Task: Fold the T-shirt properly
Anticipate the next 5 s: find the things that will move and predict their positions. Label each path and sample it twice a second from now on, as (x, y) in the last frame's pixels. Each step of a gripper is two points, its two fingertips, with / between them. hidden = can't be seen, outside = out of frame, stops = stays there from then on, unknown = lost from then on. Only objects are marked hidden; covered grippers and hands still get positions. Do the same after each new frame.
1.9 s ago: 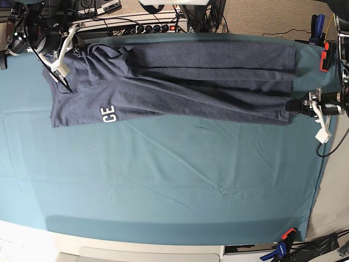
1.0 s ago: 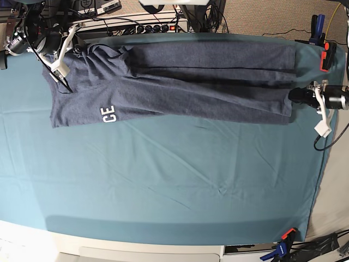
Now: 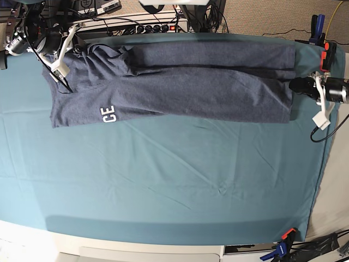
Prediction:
robot's left gripper: (293, 90)/(292, 89) (296, 83)/(295, 82) (306, 79)/(299, 73) (332, 113)/(323, 108) outside outside/(346, 118) outside/(342, 129) (337, 110)/(327, 106) (330, 100)/(319, 98) (309, 91)/(300, 92) (310, 114)/(300, 118)
robot's right gripper: (83, 42)/(82, 43) (83, 42)/(82, 43) (83, 42)/(82, 43) (80, 42)/(79, 43) (83, 44)/(74, 50) (41, 92)/(30, 98) (26, 101)/(14, 104) (39, 104)/(26, 109) (72, 112)/(60, 120) stops

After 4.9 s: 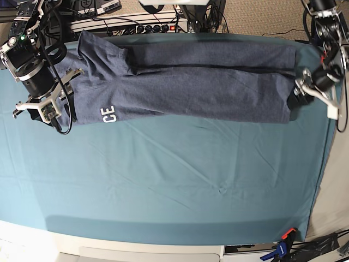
robot's left gripper: (304, 106)/(295, 110) (338, 133)/(329, 138) (340, 126)/(331, 131) outside outside outside outside outside outside (326, 70)/(318, 69) (327, 86)/(319, 83)
robot's right gripper: (72, 115)/(60, 122) (72, 115)/(60, 122) (77, 113)/(64, 120) (76, 113)/(64, 120) (74, 113)/(62, 120) (77, 110)/(64, 116) stops

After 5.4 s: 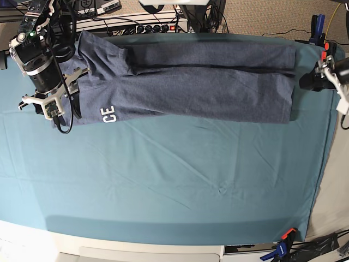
blue-gray T-shirt: (170, 81) (170, 81) (170, 81) (170, 81) (170, 81) (169, 81) (167, 81) (165, 81) (142, 80) (136, 80) (134, 80)
robot's left gripper: (312, 90)/(304, 89) (309, 88)/(302, 88) (305, 91)/(298, 91) (298, 94)/(286, 88) (306, 91)/(292, 88) (289, 88)/(276, 86) (282, 84)/(281, 84) (257, 89)/(256, 87) (197, 60)/(196, 57) (173, 81)/(171, 79) (170, 89)/(168, 88)

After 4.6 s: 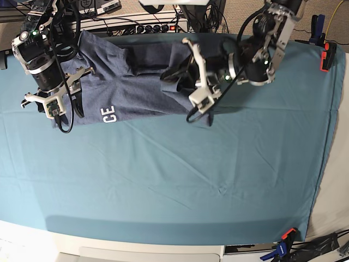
robot's left gripper: (169, 85)/(167, 83) (165, 84)/(163, 82) (150, 71)/(148, 68) (150, 77)/(149, 75) (157, 88)/(149, 75) (175, 101)/(174, 99) (183, 96)/(176, 86) (198, 103)/(193, 97) (202, 97)/(201, 96) (198, 85)/(197, 85) (169, 76)/(168, 76)

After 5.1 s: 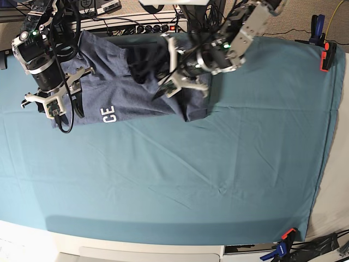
robot's left gripper: (159, 79)/(159, 78) (140, 92)/(140, 91) (167, 118)/(166, 118) (192, 103)/(191, 102) (191, 82)/(189, 79) (185, 82)/(184, 81) (164, 82)/(164, 81) (157, 93)/(156, 92) (146, 90)/(145, 89) (137, 110)/(137, 109) (165, 104)/(165, 103)
robot's right gripper: (81, 110)/(68, 116) (81, 110)/(67, 116) (77, 110)/(63, 115) (42, 89)/(29, 87) (36, 104)/(24, 99) (50, 112)/(43, 105) (47, 110)/(39, 104) (48, 111)/(40, 104) (48, 111)/(40, 104) (48, 110)/(40, 104) (57, 101)/(50, 97)

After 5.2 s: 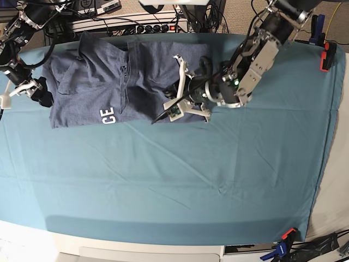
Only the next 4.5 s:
blue-gray T-shirt: (129, 81) (129, 81) (129, 81) (129, 81) (131, 81) (142, 80) (152, 80) (163, 80) (167, 81) (169, 81)
robot's left gripper: (168, 95)/(167, 94) (166, 89)/(163, 84) (166, 89)/(164, 85) (167, 90)/(165, 86) (170, 93)/(167, 89) (227, 115)/(223, 111) (244, 111)/(240, 108) (244, 107)/(240, 104) stops
robot's right gripper: (53, 99)/(45, 96) (50, 99)/(41, 95) (74, 103)/(66, 99) (67, 92)/(59, 89) (67, 89)/(66, 89) (73, 101)/(72, 101) (132, 87)/(130, 87) (173, 79)/(172, 80) (185, 86)/(183, 87) (196, 86)/(194, 87)

